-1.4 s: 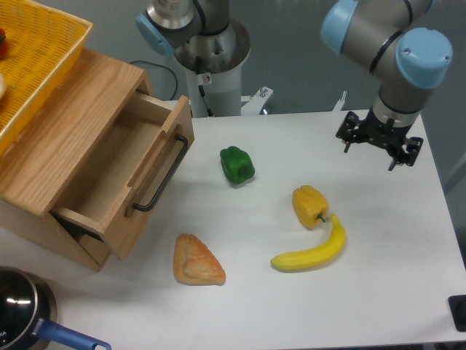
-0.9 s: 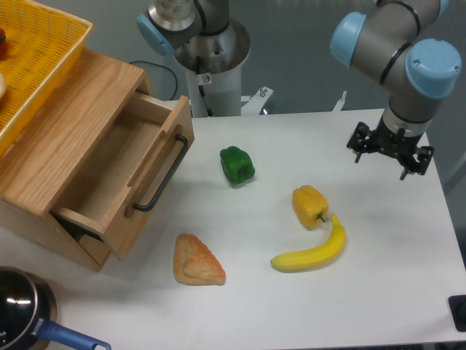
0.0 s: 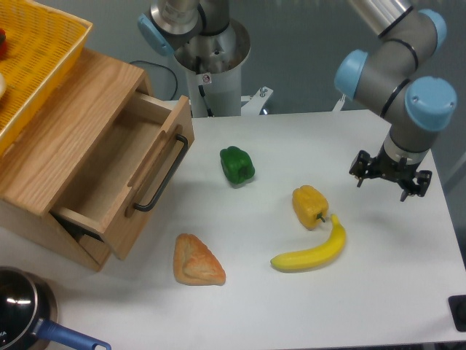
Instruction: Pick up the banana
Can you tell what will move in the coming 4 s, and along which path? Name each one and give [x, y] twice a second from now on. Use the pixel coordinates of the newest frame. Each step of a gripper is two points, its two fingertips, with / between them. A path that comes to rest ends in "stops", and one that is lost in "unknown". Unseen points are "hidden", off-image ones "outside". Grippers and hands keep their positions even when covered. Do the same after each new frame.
yellow banana: [317, 252] [317, 252] [317, 252] [317, 252] [317, 252] [317, 252] [317, 254] [318, 265] [325, 257]
yellow bell pepper: [310, 206] [310, 206] [310, 206] [310, 206] [310, 206] [310, 206] [310, 206] [301, 202] [301, 202]
gripper: [401, 197]/[361, 184] [380, 211]/[343, 200] [366, 225]/[329, 215] [371, 244]/[332, 233] [359, 256]/[321, 244] [348, 256]/[314, 244] [342, 255]/[317, 245] [334, 251]/[327, 248] [343, 245]/[336, 242]

